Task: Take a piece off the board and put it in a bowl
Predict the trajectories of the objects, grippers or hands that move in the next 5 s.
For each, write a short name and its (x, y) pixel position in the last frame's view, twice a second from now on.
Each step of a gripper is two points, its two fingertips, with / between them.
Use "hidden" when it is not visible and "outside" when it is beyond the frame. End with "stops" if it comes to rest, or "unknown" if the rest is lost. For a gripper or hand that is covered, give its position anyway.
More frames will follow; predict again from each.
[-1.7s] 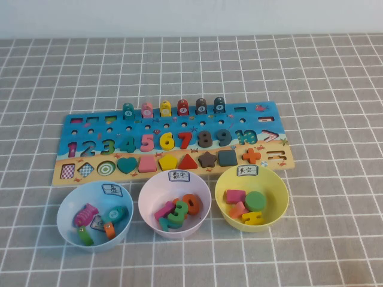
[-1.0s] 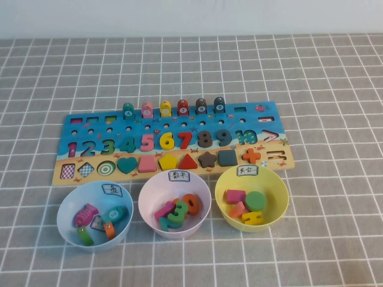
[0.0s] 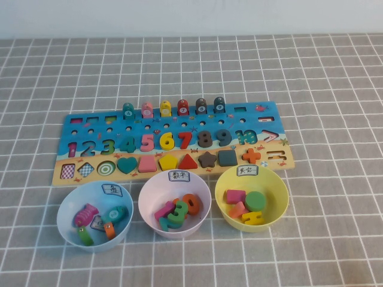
robot's left gripper: outside outside (7, 177)/(7, 177) (70, 145)/(70, 145) (103, 148)/(103, 148) (121, 151)/(119, 159) (127, 150)/(125, 169) (127, 156)/(123, 175) (127, 150)/(124, 168) (126, 149)/(124, 167) (129, 154)/(127, 172)

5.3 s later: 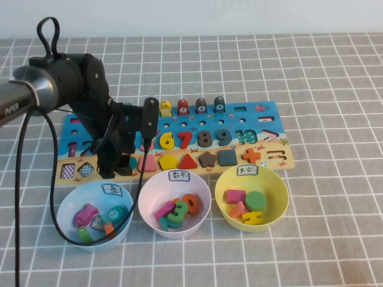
teal heart piece: (127, 164) (127, 164) (127, 164) (127, 164) (127, 161) (125, 152) hidden hidden hidden hidden hidden
robot's left gripper: (129, 154)/(127, 172) (128, 158)/(125, 176) (128, 159)/(125, 176) (128, 159)/(126, 172) (128, 156)/(126, 170) (124, 152)/(122, 166) (112, 136)/(120, 148) (111, 138)/(121, 148) (170, 158)/(180, 171) (243, 176)/(259, 186) (241, 196)/(257, 204)

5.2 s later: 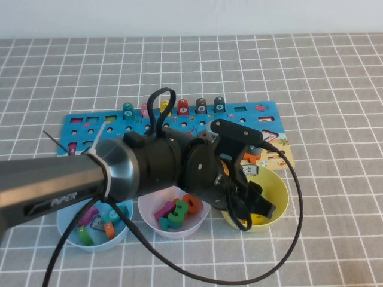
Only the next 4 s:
robot's left gripper: (240, 200)/(256, 207) (242, 199)/(261, 209) (241, 179)/(264, 192) (196, 159)/(197, 160) (146, 185)/(146, 185) (140, 200)/(140, 200) (34, 213)/(34, 213) outside outside

